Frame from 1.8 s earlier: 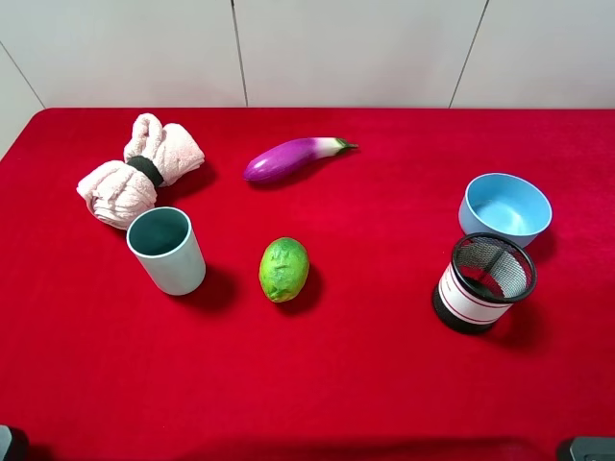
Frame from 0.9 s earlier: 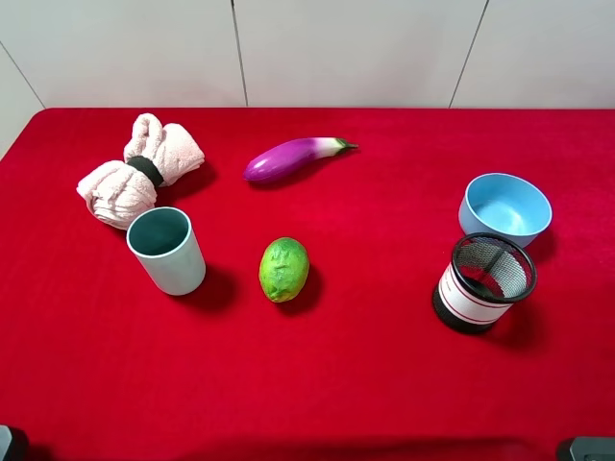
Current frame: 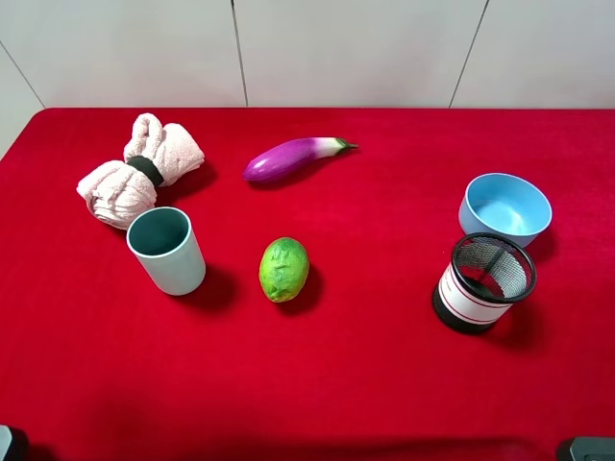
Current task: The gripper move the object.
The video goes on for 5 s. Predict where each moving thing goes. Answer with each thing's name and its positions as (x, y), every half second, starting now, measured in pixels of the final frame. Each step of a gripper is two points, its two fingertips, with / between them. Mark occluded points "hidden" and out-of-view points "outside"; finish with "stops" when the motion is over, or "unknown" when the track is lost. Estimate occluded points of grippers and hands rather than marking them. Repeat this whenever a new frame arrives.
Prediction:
pale teal cup: (167, 251) (167, 251) (167, 251) (167, 251) (167, 251) (167, 251) (168, 253) (170, 257) (173, 228) (204, 169) (269, 126)
black robot gripper: outside outside (159, 297)/(156, 245) (177, 303)/(177, 257) (197, 316)/(201, 276) (197, 317)/(199, 287) (192, 308)/(191, 294) (190, 302)/(189, 288) (195, 261)/(195, 248) (225, 191)/(226, 178) (287, 142)/(288, 130)

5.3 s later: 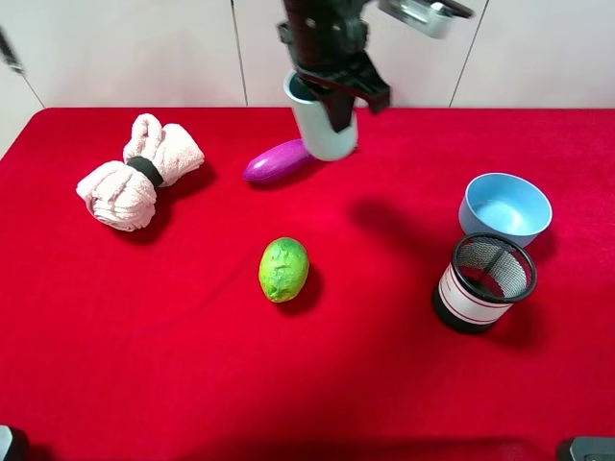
pale teal cup: (322, 113) (364, 151) (388, 156) (406, 162) (407, 166) (408, 166) (423, 163) (428, 162) stops
black robot gripper: (339, 131)/(338, 119) (381, 169)/(380, 157) (405, 176)/(403, 164) (422, 183)/(420, 172) (425, 189)/(423, 178) (441, 196)/(418, 169) (452, 178)/(421, 144) (455, 163)/(422, 127) (454, 144)/(420, 107) (466, 80)/(427, 44) (388, 84)/(357, 42)

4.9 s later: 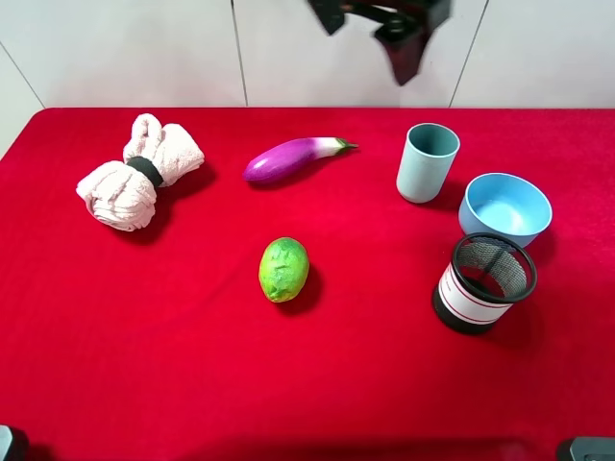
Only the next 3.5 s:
black robot gripper: (403, 85)/(370, 44) (308, 80)/(291, 29) (176, 125)/(163, 58) outside outside outside outside outside

